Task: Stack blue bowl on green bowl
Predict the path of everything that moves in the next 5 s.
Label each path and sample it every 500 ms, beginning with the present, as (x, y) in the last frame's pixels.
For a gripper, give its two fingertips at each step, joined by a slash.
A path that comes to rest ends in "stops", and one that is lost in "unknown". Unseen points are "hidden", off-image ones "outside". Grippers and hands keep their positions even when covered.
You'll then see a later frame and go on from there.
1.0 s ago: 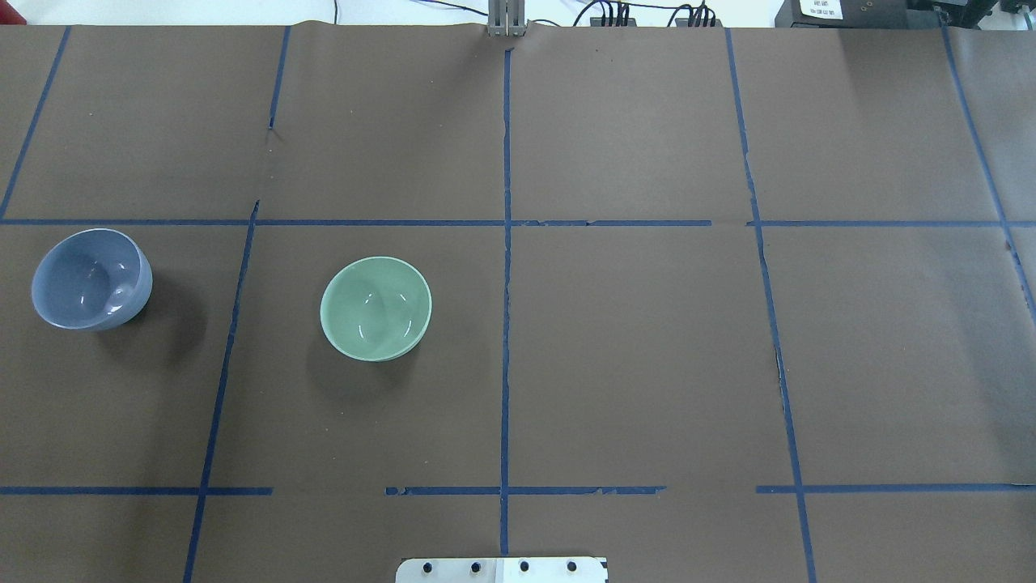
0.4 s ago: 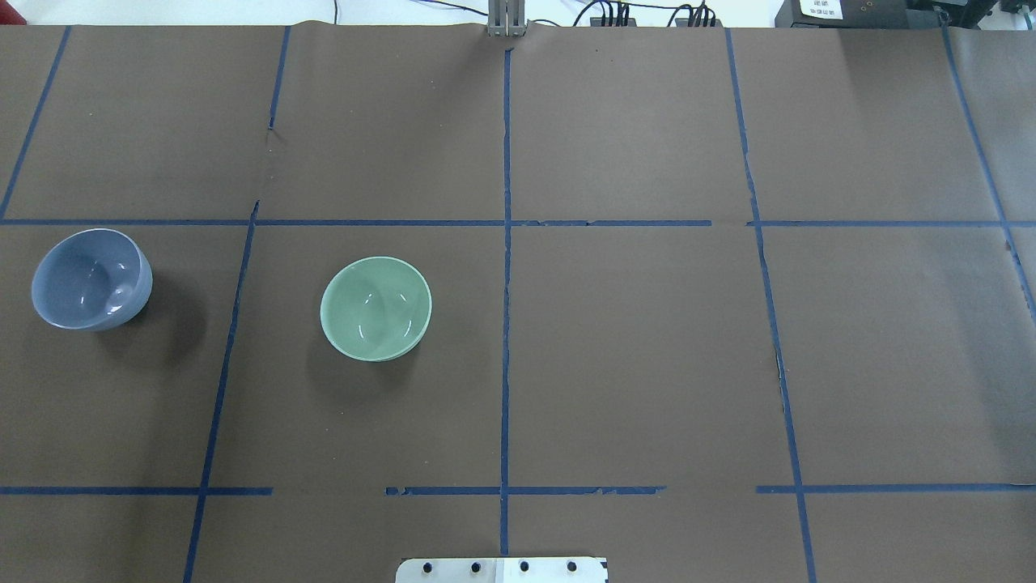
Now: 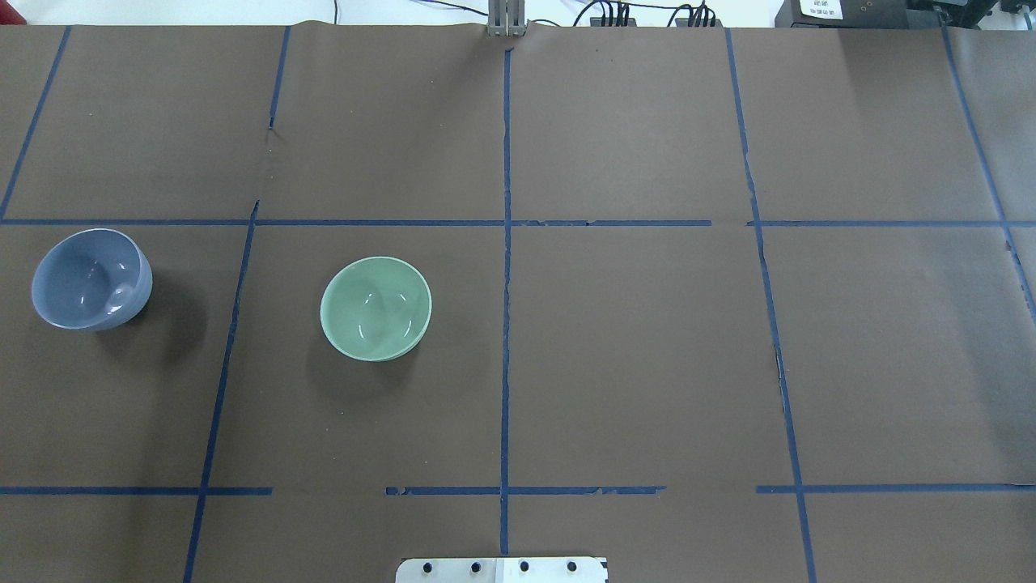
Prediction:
blue bowl: (92, 280) (92, 280) (92, 280) (92, 280) (92, 280) (95, 280) (100, 280) (135, 253) (188, 224) (338, 242) (374, 284)
robot's left gripper: outside outside outside outside/(47, 262) (21, 268)/(46, 268) (41, 275)/(46, 275) (44, 278)/(48, 278) (58, 278)/(60, 278) (130, 233)/(133, 233) (277, 264)/(280, 263) (317, 306)/(319, 304)

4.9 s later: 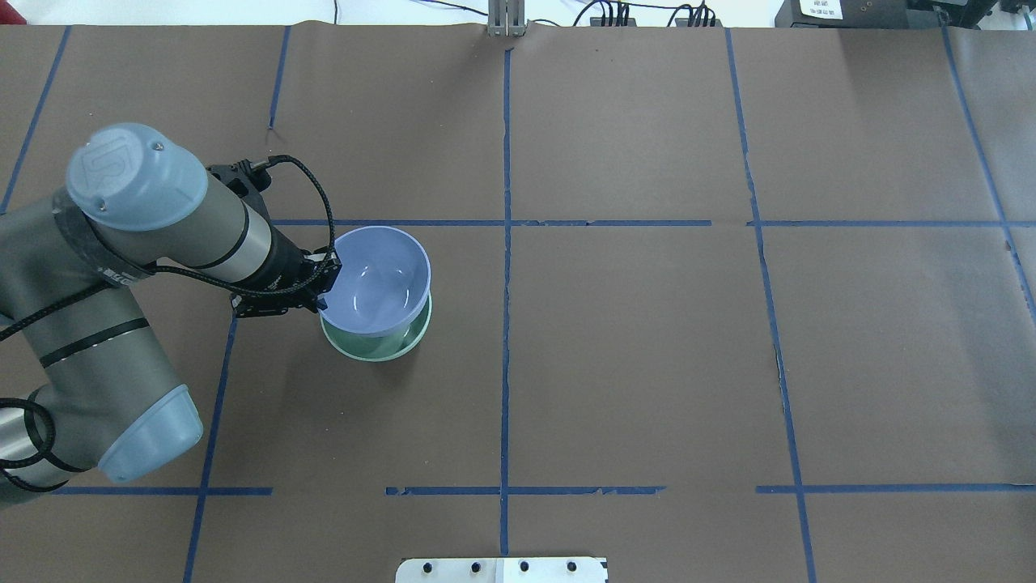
blue bowl: (374, 282) (375, 298) stops
robot's left gripper: (316, 303)/(319, 302) (319, 319)/(322, 318) (307, 328)/(334, 316) (237, 296)/(304, 274) (30, 223)/(102, 225) outside outside outside stops

